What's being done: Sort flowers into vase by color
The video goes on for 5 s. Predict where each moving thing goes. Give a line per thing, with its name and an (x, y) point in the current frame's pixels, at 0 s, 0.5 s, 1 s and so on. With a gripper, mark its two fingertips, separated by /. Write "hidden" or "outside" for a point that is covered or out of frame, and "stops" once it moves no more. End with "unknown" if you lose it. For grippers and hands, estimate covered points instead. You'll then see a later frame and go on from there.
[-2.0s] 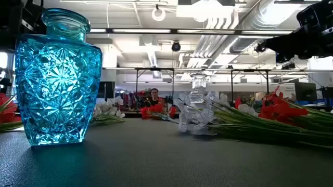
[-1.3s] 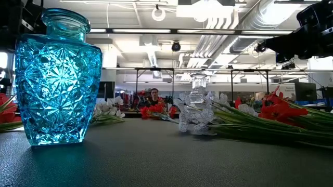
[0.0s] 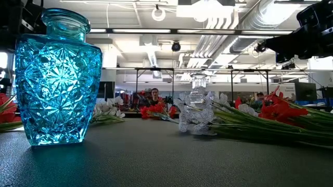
right gripper: (263, 42)/(264, 46) (263, 42)/(264, 46) (263, 42)/(264, 46) (263, 42)/(264, 46) (263, 38)/(266, 40) (266, 19)/(274, 12) (255, 17)/(267, 7) (246, 44)/(258, 38) (245, 84)/(252, 83) (245, 112)/(252, 114) (245, 120)/(250, 122)

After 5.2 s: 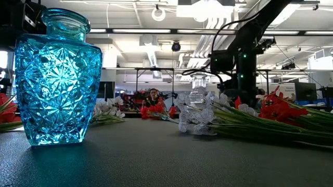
pale blue tulip: hidden hidden hidden (206, 29) (200, 34) (193, 40) (186, 46) (181, 46) stops
left gripper: (68, 42)/(62, 42) (68, 42)/(62, 42) (68, 42)/(62, 42) (68, 42)/(62, 42) (68, 42)/(62, 42) (68, 42)/(62, 42) (68, 42)/(63, 42) (73, 44)/(66, 44) (79, 56)/(67, 56) (79, 77)/(63, 77) (72, 106)/(57, 106)
right gripper: (246, 121)/(248, 122) (238, 100)/(241, 100) outside (211, 3)/(213, 2) (198, 15)/(200, 13) (196, 16)/(201, 12) (194, 17)/(203, 10) outside (200, 38)/(196, 29) (182, 58)/(180, 54) (179, 54)/(177, 51)

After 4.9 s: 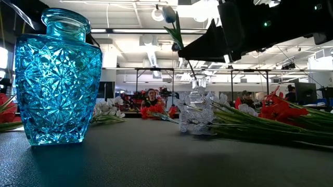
red flower bunch: hidden hidden hidden hidden (85, 60) (55, 8) hidden (70, 2) (73, 9) (79, 19) (78, 22)
left gripper: (73, 101)/(57, 101) (70, 118)/(58, 119) (65, 120)/(62, 121) (62, 93)/(59, 93) (60, 73)/(57, 73) outside outside outside outside (87, 4)/(82, 4) (84, 4)/(73, 4)
right gripper: (180, 56)/(178, 52) (178, 50)/(176, 47) (176, 48)/(175, 45) outside outside outside outside outside outside outside outside

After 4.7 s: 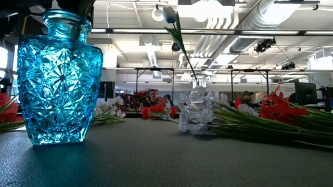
white flower bunch: (234, 121) (234, 121) (234, 121) (234, 121) (234, 121) (235, 122) (235, 122) (232, 121) (222, 112) (215, 83) (217, 17)
left gripper: (87, 4)/(82, 4) (81, 4)/(65, 4) outside outside outside outside outside outside outside outside outside
right gripper: outside outside outside (278, 100)/(285, 101) (297, 120)/(304, 122) (309, 133)/(316, 137) (312, 134)/(321, 138) (297, 105)/(309, 106) (297, 113)/(304, 114) (287, 98)/(290, 100) (240, 24)/(243, 26)

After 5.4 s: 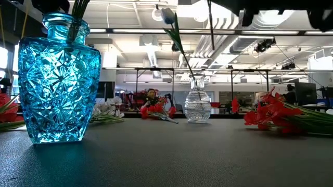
white flower bunch: (210, 17) (198, 18) (198, 25) (194, 40) (193, 52) stops
red flower bunch: (7, 113) (7, 113) (7, 113) (7, 113) (7, 113) (7, 113) (7, 113) (7, 113) (7, 113) (9, 112) (19, 115)
right gripper: (208, 0)/(210, 0) (196, 23)/(198, 24) (194, 38)/(197, 39) (191, 47)/(195, 47) (197, 42)/(207, 32) (214, 29)/(222, 7) (219, 33)/(216, 19) (214, 52)/(211, 46) (214, 61)/(211, 57) (228, 53)/(227, 48) (245, 27)/(244, 22)

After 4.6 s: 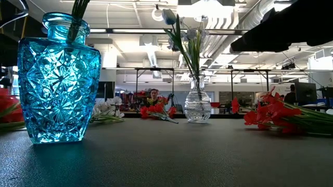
red flower bunch: (9, 112) (22, 116) (55, 34) hidden hidden hidden (65, 6) (60, 15) (62, 27) (63, 32) (63, 32)
left gripper: outside outside (11, 60)/(8, 61) outside outside outside outside outside (67, 13)/(61, 13) (68, 6)/(52, 6) outside
right gripper: (231, 51)/(231, 46) (249, 21)/(247, 16) (258, 1)/(256, 0) outside outside outside outside outside outside outside outside

